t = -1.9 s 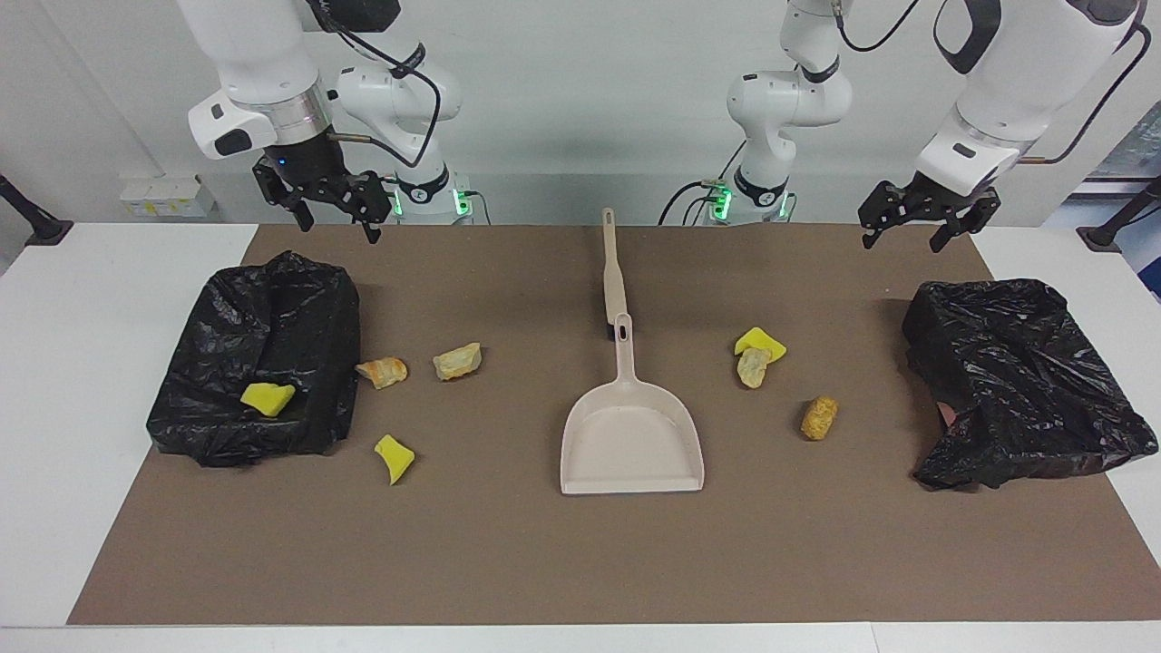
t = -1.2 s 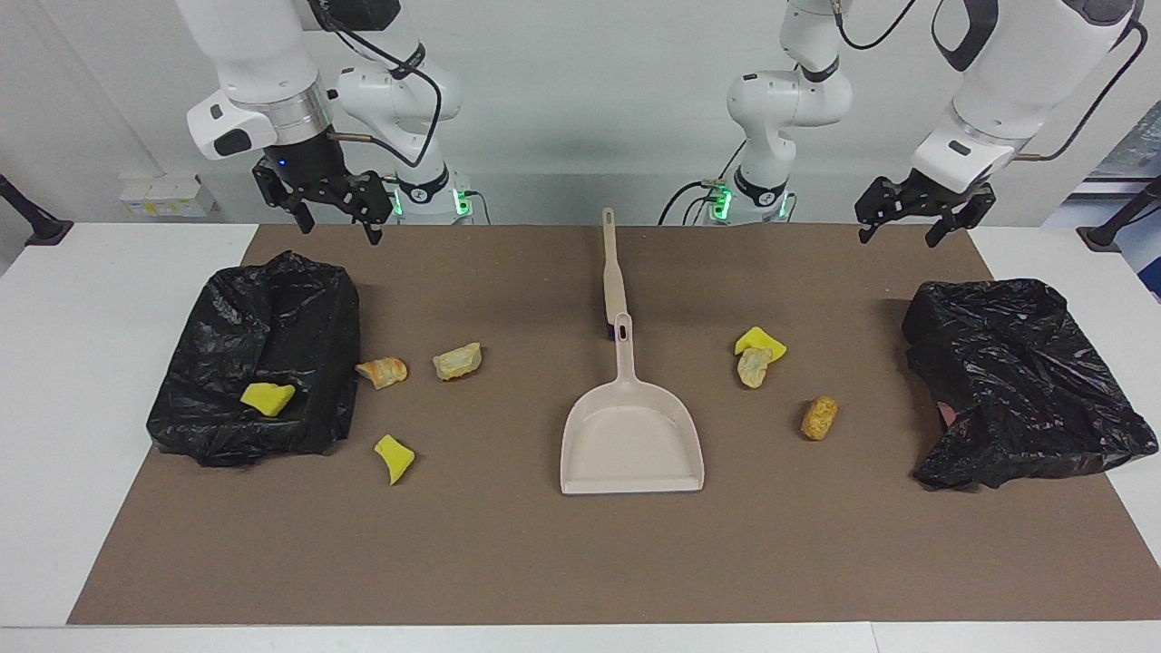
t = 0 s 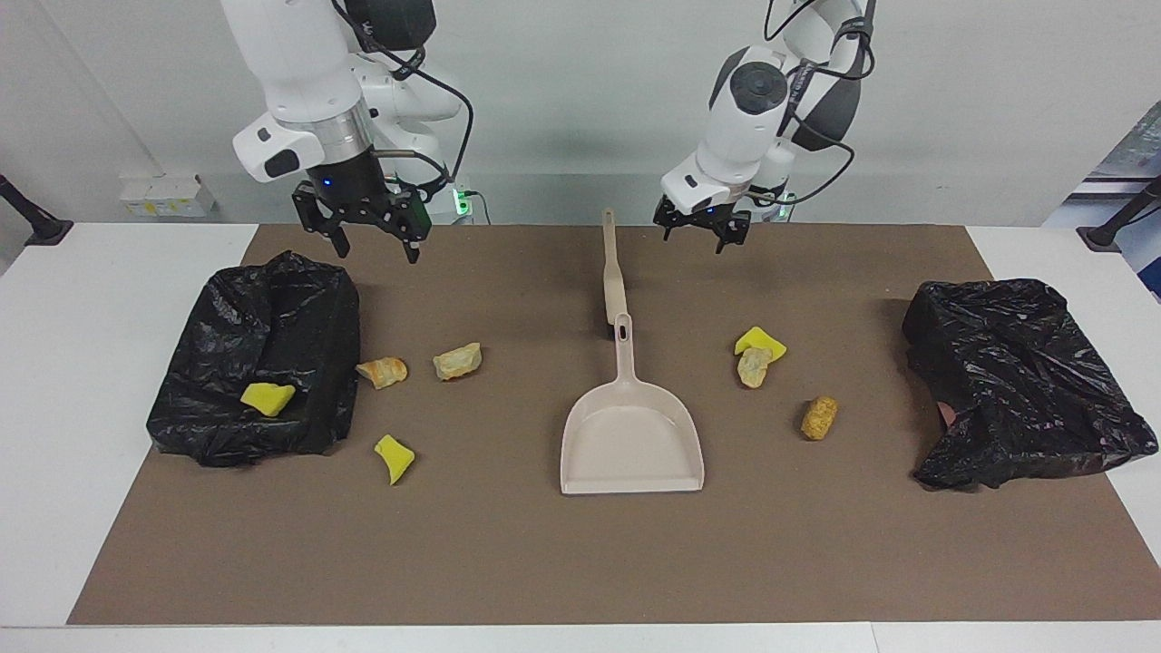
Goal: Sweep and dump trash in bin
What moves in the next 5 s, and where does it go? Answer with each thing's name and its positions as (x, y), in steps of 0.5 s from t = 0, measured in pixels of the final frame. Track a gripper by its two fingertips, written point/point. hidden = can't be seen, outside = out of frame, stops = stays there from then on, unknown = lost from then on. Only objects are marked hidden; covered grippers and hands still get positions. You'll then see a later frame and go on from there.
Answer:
beige dustpan: (631, 428) (631, 428) (631, 428) (631, 428) (631, 429) (631, 431) (632, 428) (619, 410) (598, 395) (608, 393) (613, 383)
beige hand brush: (613, 274) (613, 274) hidden hidden hidden (660, 290) (703, 307) (771, 338) (843, 360) (860, 368) (810, 366)
yellow sponge piece with green underside: (760, 343) (760, 343) (760, 343) (760, 343) (760, 343) (760, 343) (763, 343) (787, 350) (811, 365) (810, 387) (774, 394)
pale striped bread piece: (751, 366) (751, 366) (751, 366) (751, 366) (751, 366) (751, 366) (755, 368) (779, 378) (772, 370) (775, 373) (762, 369)
robot's left gripper: (668, 238)/(716, 250) (602, 239)/(645, 245) (586, 245)/(624, 247) (602, 251)/(614, 251) (617, 257)/(628, 256) (645, 260)/(657, 259) (696, 271)/(708, 271) (757, 293)/(770, 292) (821, 317)/(835, 316) (835, 331)/(848, 330) (782, 335)/(793, 332)
robot's right gripper: (349, 254)/(413, 259) (451, 278)/(511, 280) (560, 314)/(607, 316) (601, 339)/(639, 340) (609, 348)/(630, 349) (606, 351)/(623, 350) (560, 356)/(574, 348) (538, 364)/(547, 352) (513, 380)/(516, 365) (527, 386)/(528, 371) (532, 383)/(533, 368)

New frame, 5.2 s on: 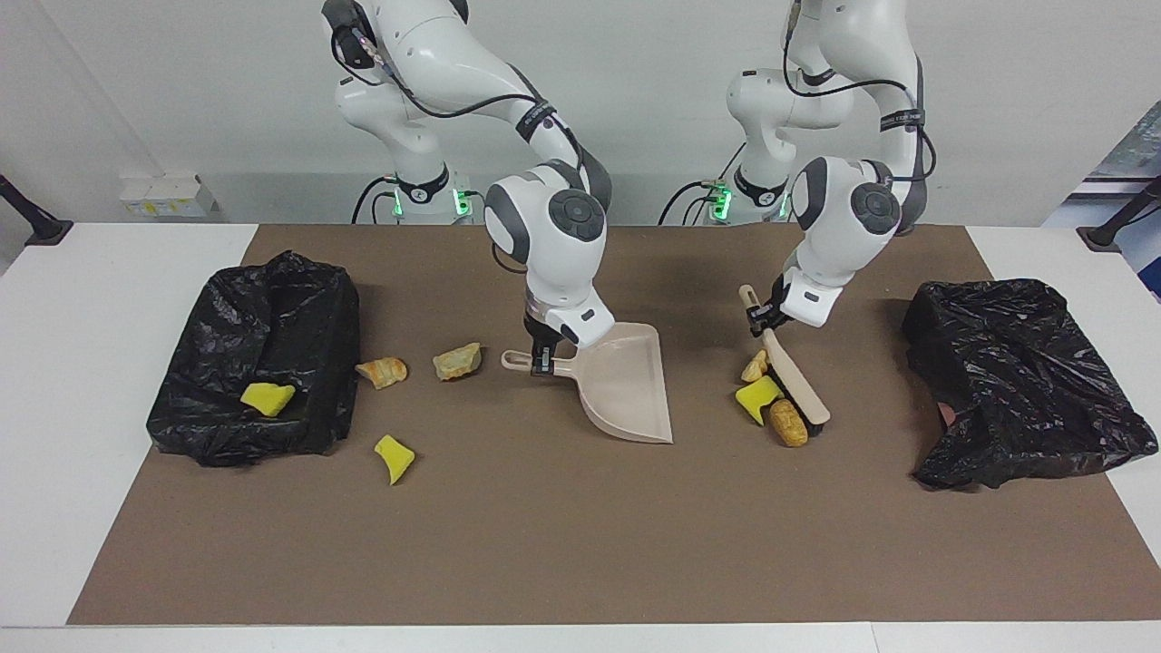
beige dustpan: (615, 379) (619, 370) (619, 370) (619, 370) (620, 367) (619, 365) (619, 366) (605, 370) (531, 363) (395, 336) (262, 307)
beige hand brush: (787, 365) (726, 366) (666, 351) (653, 344) (704, 360) (691, 368) (677, 366) (716, 369) (704, 355) (667, 321) (640, 291)
yellow sponge piece with green underside: (757, 397) (702, 401) (649, 398) (627, 397) (636, 396) (625, 391) (615, 386) (599, 390) (522, 383) (380, 355) (243, 325)
pale striped bread piece: (757, 366) (701, 364) (645, 345) (623, 336) (627, 335) (628, 333) (628, 333) (615, 337) (551, 329) (424, 302) (300, 275)
golden brown nugget: (787, 423) (732, 424) (698, 411) (684, 406) (684, 406) (659, 398) (641, 391) (626, 395) (552, 389) (412, 359) (278, 327)
robot's left gripper: (755, 335)/(766, 331) (697, 337)/(707, 334) (634, 312)/(645, 311) (627, 302)/(639, 301) (692, 326)/(704, 324) (686, 330)/(698, 332) (669, 320)/(681, 324) (703, 334)/(715, 334) (687, 320)/(699, 319) (641, 272)/(652, 271) (622, 262)/(637, 261)
robot's right gripper: (537, 374)/(537, 359) (540, 365)/(540, 350) (540, 365)/(540, 350) (541, 364)/(541, 350) (543, 362)/(544, 348) (543, 361)/(543, 347) (543, 360)/(543, 346) (528, 369)/(528, 354) (445, 355)/(448, 339) (287, 323)/(294, 308) (137, 278)/(146, 264)

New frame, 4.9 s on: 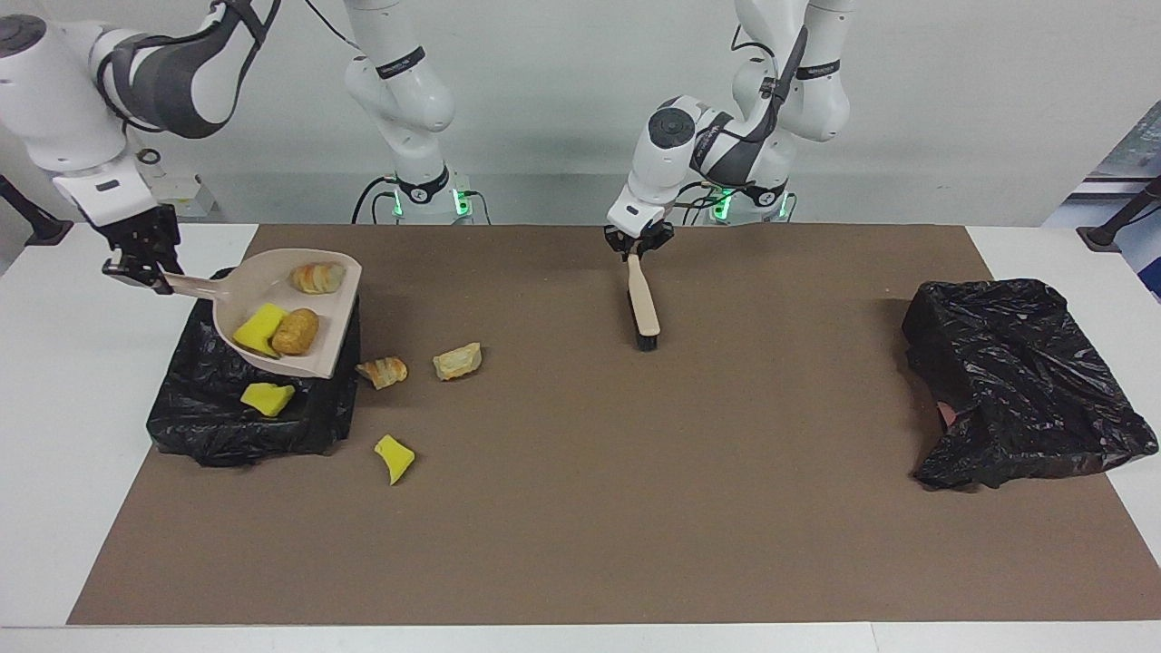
beige dustpan: (279, 310) (211, 298) (219, 303) (221, 285) (216, 275) (262, 297) (359, 346) (475, 399) (587, 442) (649, 454) (660, 455)
yellow sponge piece with green underside: (259, 328) (193, 314) (205, 317) (260, 323) (276, 325) stops
pale striped bread piece: (316, 278) (252, 267) (258, 277) (313, 291) (325, 292) stops
golden brown nugget: (294, 330) (231, 319) (238, 328) (301, 346) stops
robot's left gripper: (623, 260)/(634, 259) (622, 274)/(662, 271) (677, 305)/(722, 304) (764, 322)/(811, 324) (831, 295)/(881, 298) (859, 249)/(916, 254) (867, 262)/(926, 267) stops
robot's right gripper: (163, 290)/(172, 275) (93, 265)/(103, 251) (112, 252)/(123, 239) (134, 222)/(145, 209) (107, 198)/(120, 185) (156, 221)/(172, 210) (291, 258)/(311, 252) (437, 306)/(458, 304) (572, 347)/(591, 347) (638, 365)/(656, 365) (643, 368)/(660, 368)

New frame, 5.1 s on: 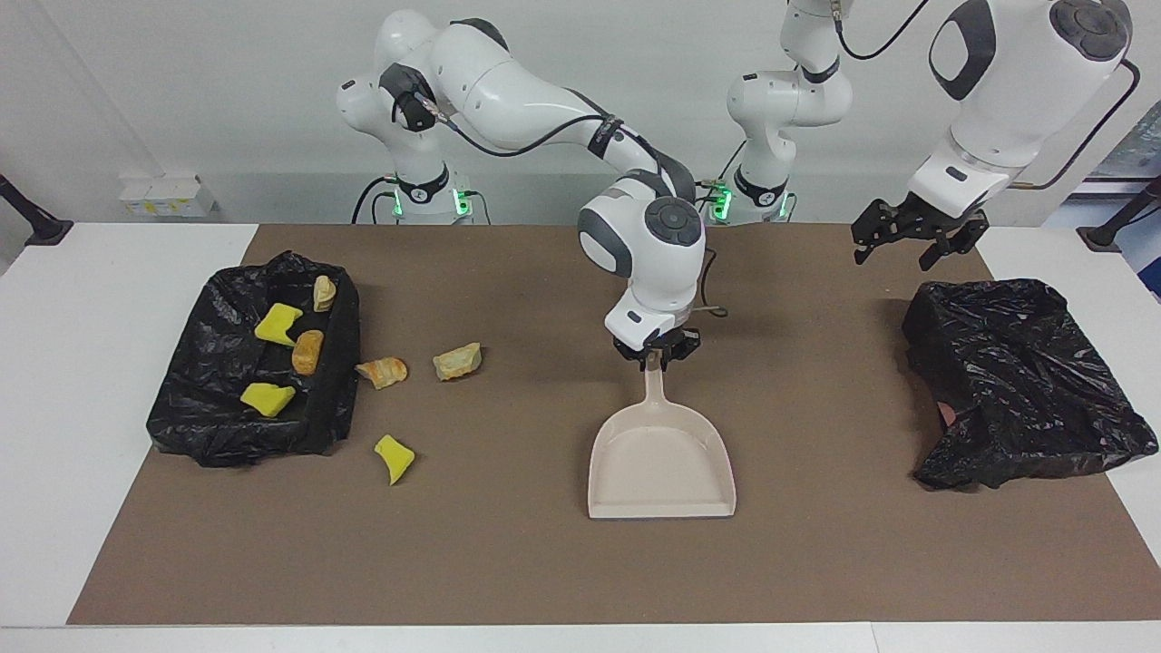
beige dustpan: (660, 455) (660, 455) (660, 455) (660, 455) (660, 455) (660, 455) (673, 463) (696, 469) (705, 451) (706, 423) (666, 395)
beige hand brush: hidden hidden (639, 288) (639, 288) (639, 288) (639, 288) (637, 286) (589, 284) (499, 299) (399, 322) (379, 330)
robot's left gripper: (863, 259)/(923, 264) (843, 268)/(903, 275) (786, 293)/(845, 302) (692, 337)/(746, 344) (633, 368)/(683, 373) (631, 373)/(667, 376) (652, 377)/(669, 378) (691, 381)/(709, 383) (752, 364)/(770, 373) (770, 361)/(784, 374) (732, 343)/(740, 357)
robot's right gripper: (643, 368)/(661, 368) (633, 350)/(679, 350) (607, 281)/(660, 281) (613, 246)/(661, 242) (614, 245)/(657, 240) (609, 248)/(648, 244) (620, 244)/(632, 243) (593, 232)/(606, 232) (496, 238)/(509, 242) (411, 260)/(425, 265) (376, 267)/(390, 272)

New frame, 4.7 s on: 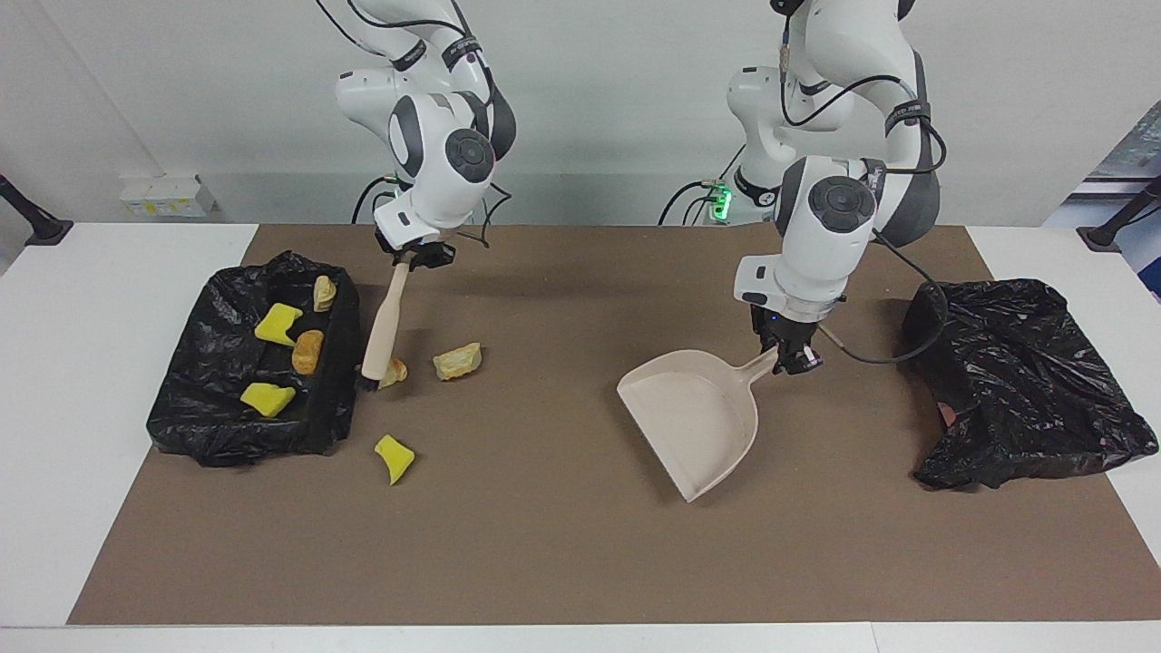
beige dustpan: (697, 414) (651, 386) (628, 371) (623, 362) (620, 357) stops
beige hand brush: (385, 325) (377, 332) (400, 344) (473, 350) (477, 356) (411, 365) (372, 349) (371, 341) (418, 346) (513, 333) (548, 337)
orange croissant piece: (381, 372) (381, 372) (384, 373) (387, 375) (388, 375) (388, 375) (389, 375) (392, 375) (437, 375) (538, 358) (579, 348)
pale bread chunk: (457, 361) (457, 361) (457, 361) (507, 360) (540, 359) (532, 359) (533, 359) (532, 359) (532, 359) (582, 350) (609, 347)
robot's left gripper: (766, 357)/(778, 370) (715, 340)/(723, 354) (704, 335)/(710, 348) (695, 325)/(700, 339) (692, 322)/(698, 335) (692, 322)/(698, 335) (692, 322)/(698, 335) (691, 322)/(697, 335) stops
robot's right gripper: (395, 263)/(408, 268) (378, 269)/(392, 274) (389, 288)/(402, 292) (486, 289)/(498, 290) (494, 295)/(508, 296) (414, 298)/(428, 301) (374, 282)/(388, 286) (365, 279)/(379, 282) (414, 289)/(427, 290) (515, 281)/(527, 280) (541, 271)/(555, 270)

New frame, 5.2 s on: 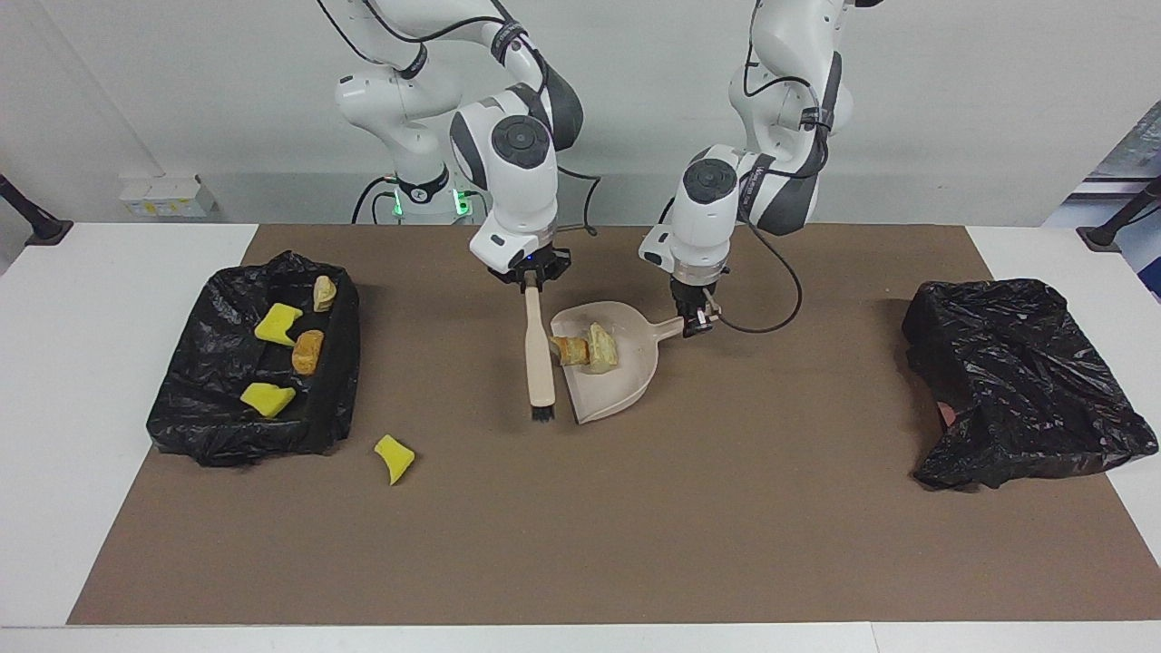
beige dustpan: (610, 357) (610, 357) (610, 357) (611, 358) (611, 361) (606, 361) (604, 361) (648, 386) (704, 408) (794, 385) (874, 365)
beige hand brush: (537, 350) (419, 413) (362, 438) (400, 437) (526, 392) (569, 351) (571, 320) (564, 310) (601, 284) (610, 279) (617, 276)
orange croissant piece: (570, 350) (570, 350) (570, 350) (570, 353) (572, 356) (584, 342) (589, 337) (620, 362) (673, 379) (759, 355) (836, 334)
pale bread chunk: (602, 348) (602, 348) (602, 348) (603, 351) (606, 352) (614, 345) (617, 341) (658, 366) (715, 384) (802, 363) (880, 343)
yellow sponge wedge: (394, 457) (394, 457) (395, 457) (424, 449) (548, 400) (588, 371) (588, 370) (628, 397) (686, 418) (774, 395) (853, 374)
robot's left gripper: (682, 324)/(688, 336) (682, 324)/(688, 337) (682, 324)/(688, 336) (682, 323)/(689, 335) (679, 320)/(687, 331) (672, 318)/(680, 330) (674, 324)/(682, 336) (716, 348)/(725, 361) (783, 366)/(793, 380) (874, 362)/(884, 377) (974, 333)/(984, 349)
robot's right gripper: (524, 290)/(537, 289) (412, 343)/(428, 342) (343, 369)/(359, 368) (383, 369)/(398, 367) (495, 332)/(508, 328) (538, 294)/(550, 289) (537, 258)/(550, 254) (549, 247)/(563, 246) (592, 232)/(605, 232) (609, 225)/(621, 225) (604, 228)/(619, 228)

